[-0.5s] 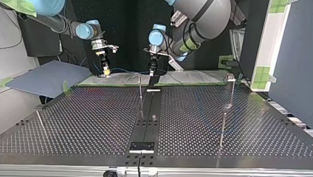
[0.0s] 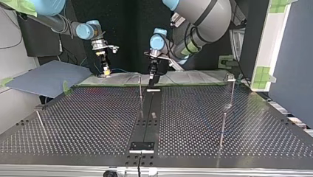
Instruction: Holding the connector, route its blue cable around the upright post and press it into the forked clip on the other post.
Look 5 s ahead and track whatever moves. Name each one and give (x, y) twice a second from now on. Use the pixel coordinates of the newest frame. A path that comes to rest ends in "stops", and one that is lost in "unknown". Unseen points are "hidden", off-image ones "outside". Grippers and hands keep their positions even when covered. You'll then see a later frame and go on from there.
robot's left gripper: (151, 78) (151, 79) (149, 79) (151, 84) (154, 87) (153, 85) (149, 82) (147, 79) (147, 77) (146, 75) (143, 70)
robot's right gripper: (107, 72) (108, 72) (106, 73) (103, 74) stops

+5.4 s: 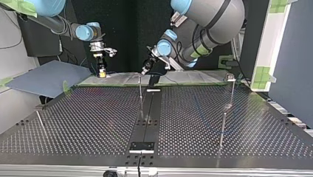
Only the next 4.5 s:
robot's left gripper: (144, 71) (145, 73) (145, 73) (147, 72) (150, 68) (156, 68) (162, 64) (170, 60) (176, 53) (180, 45)

